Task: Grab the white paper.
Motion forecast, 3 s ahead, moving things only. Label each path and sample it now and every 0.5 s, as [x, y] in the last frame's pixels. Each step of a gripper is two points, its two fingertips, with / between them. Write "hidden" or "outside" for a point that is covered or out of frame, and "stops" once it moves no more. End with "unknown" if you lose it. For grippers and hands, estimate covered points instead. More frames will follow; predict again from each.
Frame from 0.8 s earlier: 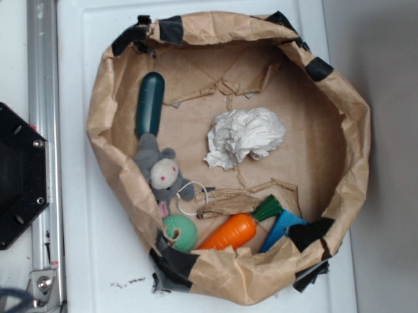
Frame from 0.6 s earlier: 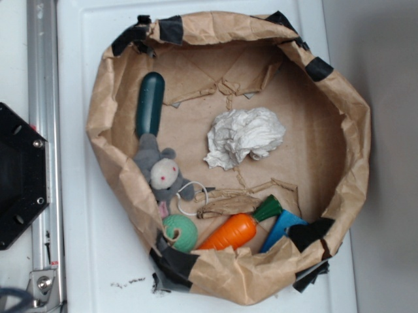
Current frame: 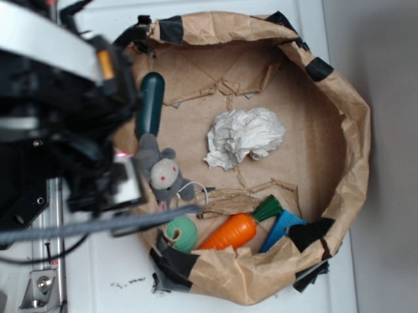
crumpled white paper: [244, 137] [243, 136] [238, 129] [232, 123] [206, 116] [159, 114] [149, 124]
robot's right gripper: [68, 88]/[81, 179] [199, 95]/[218, 166] [240, 101]/[252, 159] [261, 116]/[268, 155] [264, 93]/[272, 116] [209, 96]/[216, 122] [204, 107]/[212, 133]

